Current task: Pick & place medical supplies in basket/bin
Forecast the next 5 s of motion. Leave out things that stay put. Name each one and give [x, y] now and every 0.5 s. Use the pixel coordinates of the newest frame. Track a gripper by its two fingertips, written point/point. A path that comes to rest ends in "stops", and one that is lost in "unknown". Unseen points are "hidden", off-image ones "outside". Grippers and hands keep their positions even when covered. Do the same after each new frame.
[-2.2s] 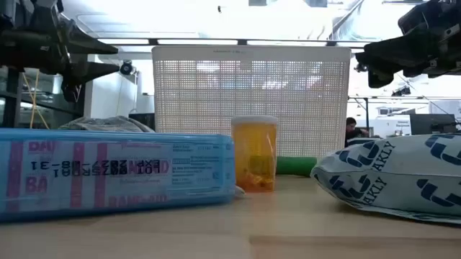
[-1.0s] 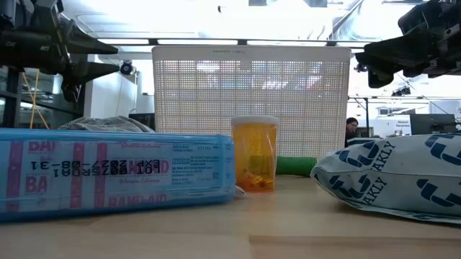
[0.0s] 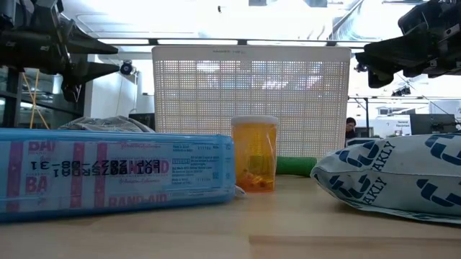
robot's left gripper: [119, 70]/[117, 50] [117, 50]/[112, 25] outside outside outside outside outside outside outside outside outside
robot's right gripper: [364, 47]/[355, 54] [364, 47]/[355, 54] [369, 11]/[359, 22] outside outside outside outside outside outside outside outside

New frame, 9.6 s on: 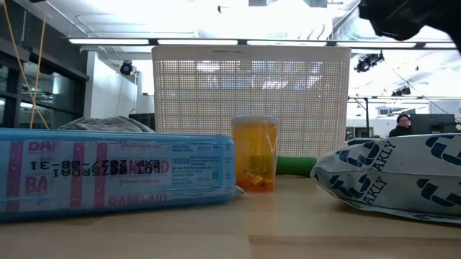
white pouch with blue logos: [403, 177] [403, 177] [403, 177] [404, 177] [410, 177] [414, 178] [421, 179] [423, 179] [419, 178] stops

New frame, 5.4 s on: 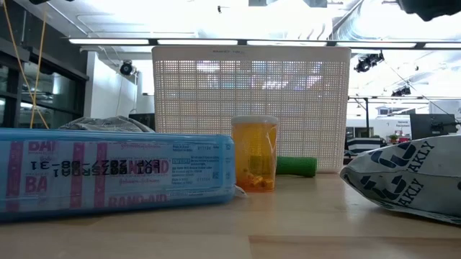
white pouch with blue logos: [418, 178] [418, 178] [418, 178] [419, 166] [415, 175] [413, 176] [410, 176] [407, 176] [405, 176] [420, 161] [434, 134]

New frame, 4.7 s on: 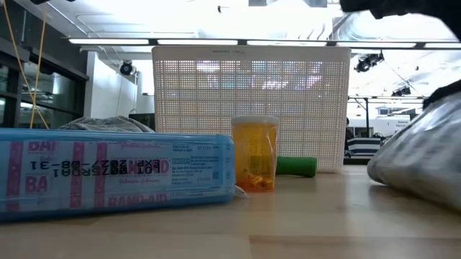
white pouch with blue logos: [428, 153] [435, 125] [414, 97] [347, 34] [296, 19] [246, 3] [254, 10] [256, 35] [254, 92] [263, 109] [275, 117]
robot's right gripper: outside outside outside outside outside outside outside [250, 13]/[250, 13] [250, 56]/[250, 56] [256, 82]/[256, 82] [269, 90]/[269, 90]

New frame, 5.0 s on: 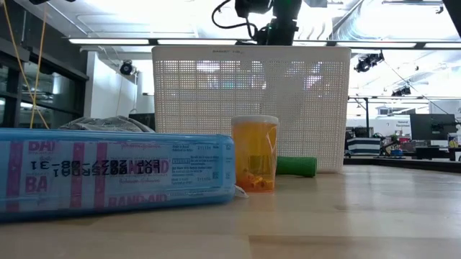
white pouch with blue logos: [275, 117] [277, 118] [276, 123] [276, 126] [275, 129] [271, 138] [269, 144] stops
robot's left gripper: [74, 1]/outside [74, 1]/outside [74, 1]/outside [74, 1]/outside [74, 1]/outside [74, 1]/outside [74, 1]/outside [74, 1]/outside [74, 1]/outside [74, 1]/outside [71, 21]/[68, 3]
robot's right gripper: [269, 90]/[269, 90] [269, 90]/[269, 90] [266, 101]/[266, 101] [267, 102]/[267, 102] [266, 102]/[266, 102] [264, 102]/[264, 102] [262, 102]/[262, 102] [246, 96]/[246, 96] [207, 70]/[207, 70] [178, 24]/[178, 24] outside

